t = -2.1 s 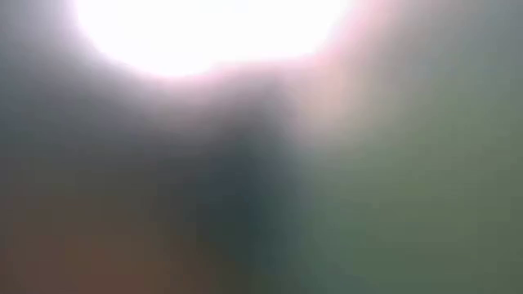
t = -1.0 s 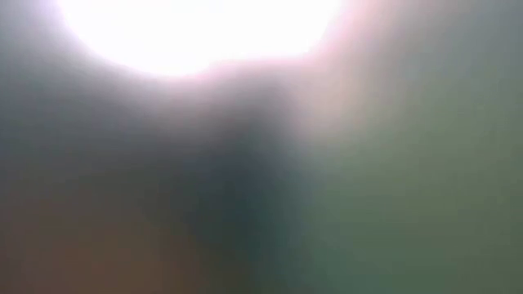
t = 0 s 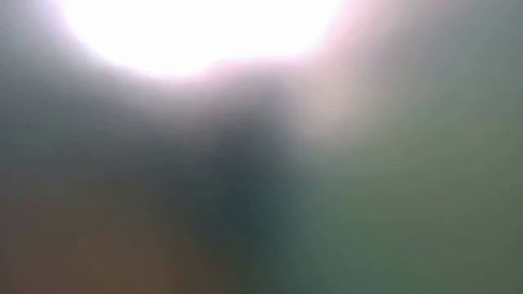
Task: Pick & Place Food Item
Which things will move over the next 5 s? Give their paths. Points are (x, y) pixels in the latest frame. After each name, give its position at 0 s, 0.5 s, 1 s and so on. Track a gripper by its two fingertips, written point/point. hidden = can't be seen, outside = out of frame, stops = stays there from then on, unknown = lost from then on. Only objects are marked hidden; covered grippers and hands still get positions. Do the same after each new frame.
robot's left gripper: outside (188, 48)/(188, 37) (193, 57)/(198, 48) (192, 50)/(200, 48) (171, 42)/(176, 38) (148, 56)/(145, 48) (143, 62)/(138, 54) (141, 60)/(129, 56) (141, 66)/(130, 66) stops

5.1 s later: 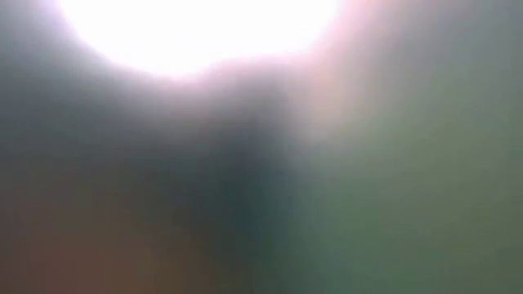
robot's left gripper: (141, 66)/(130, 66) (141, 66)/(130, 67) (141, 67)/(130, 68) (141, 77)/(129, 78) stops
robot's right gripper: (338, 64)/(333, 77) (329, 64)/(325, 80) (289, 94)/(291, 109) (261, 143)/(271, 153) (260, 187)/(273, 190) (255, 184)/(270, 187) (254, 186)/(272, 189) (255, 195)/(273, 198) (257, 204)/(274, 206) (268, 208)/(273, 208) (270, 208)/(271, 208)

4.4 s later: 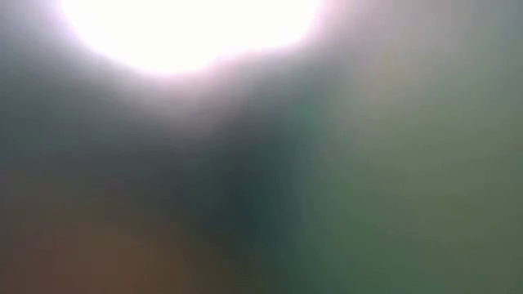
robot's right gripper: (266, 207)/(273, 208) (270, 208)/(271, 208) (263, 191)/(263, 191) (264, 139)/(265, 139) (300, 69)/(300, 71) (361, 58)/(362, 59) (438, 112)/(439, 114) (484, 194)/(486, 195) (495, 257)/(497, 257) (491, 257)/(492, 257) (464, 249)/(488, 256)

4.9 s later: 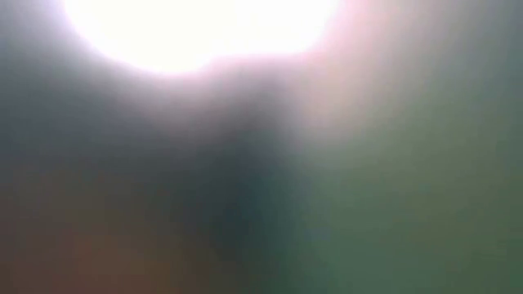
robot's right gripper: (467, 250)/(488, 256) (460, 246)/(484, 253) (363, 76)/(373, 94) (310, 29)/(315, 36) (254, 25)/(257, 32) (281, 65)/(282, 68) (325, 81)/(324, 86) (325, 84)/(323, 88) (322, 105)/(325, 109) (307, 161)/(311, 162) (292, 177)/(296, 176)

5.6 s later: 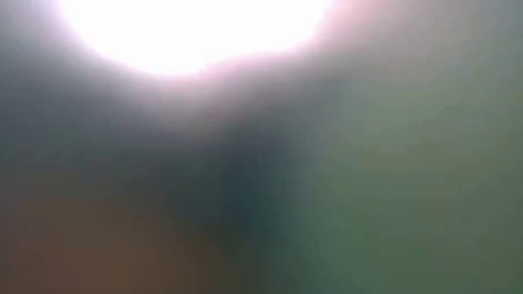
robot's right gripper: (290, 196)/(294, 195) (288, 194)/(292, 194) (287, 194)/(291, 195) (286, 194)/(290, 195) (283, 208)/(288, 205) (285, 206)/(287, 205) (286, 205)/(287, 205) (287, 205)/(287, 205) (286, 197)/(286, 197) (278, 130)/(278, 130) (312, 68)/(313, 69)

